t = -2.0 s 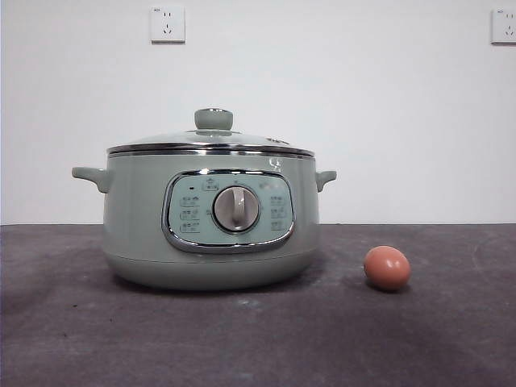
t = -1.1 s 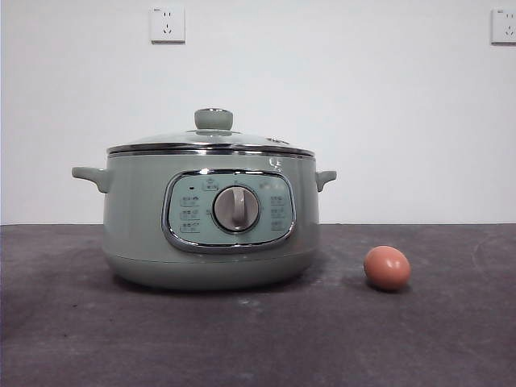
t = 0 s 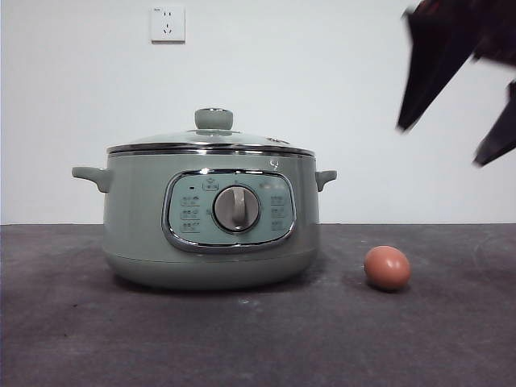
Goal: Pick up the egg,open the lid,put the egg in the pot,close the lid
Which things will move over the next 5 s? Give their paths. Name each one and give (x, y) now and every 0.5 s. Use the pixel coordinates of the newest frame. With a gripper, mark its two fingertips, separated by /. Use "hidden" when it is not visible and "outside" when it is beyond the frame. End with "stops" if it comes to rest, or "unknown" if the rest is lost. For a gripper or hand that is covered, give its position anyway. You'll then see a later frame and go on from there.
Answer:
brown egg: (387, 268) (387, 268) (386, 268) (391, 237) (422, 114) (460, 41) (474, 13) (474, 13) (446, 9) (326, 36) (223, 123)
glass pot lid with knob: (211, 138) (211, 138) (211, 138) (211, 138) (211, 138) (211, 138) (211, 138) (211, 137) (183, 84) (121, 1) hidden
left gripper: outside outside outside outside outside (193, 116)/(245, 104) (195, 124)/(237, 118) (197, 128)/(231, 126) (187, 91)/(222, 89) outside outside
right gripper: (401, 131)/(477, 164) (353, 245)/(428, 254) (360, 265)/(406, 267) (370, 246)/(412, 248) (399, 124)/(443, 129) (436, 49)/(478, 65) (450, 20)/(492, 40) (450, 20)/(492, 40) (422, 14)/(462, 35) (307, 35)/(340, 54) (204, 141)/(237, 148)

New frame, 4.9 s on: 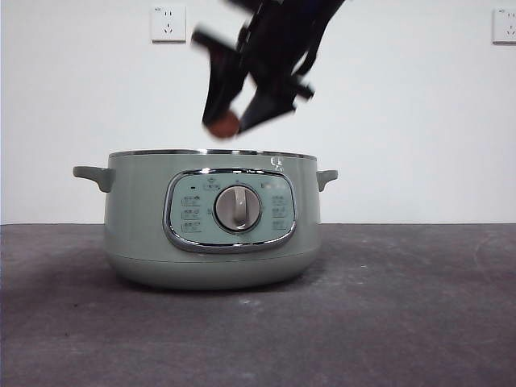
glass pot lid with knob: hidden hidden hidden (122, 18) (179, 86) (203, 126) (209, 133) (211, 133) (213, 138) stops
left gripper: outside outside outside (133, 2)/(167, 0) (166, 63)/(203, 60) (189, 112)/(225, 110) (195, 122)/(230, 120) (197, 123)/(232, 121) (198, 129)/(233, 127) (192, 131)/(236, 125) (169, 85)/(226, 70)
right gripper: (206, 125)/(239, 133) (198, 181)/(233, 187) (192, 216)/(230, 221) outside outside outside outside outside outside outside outside

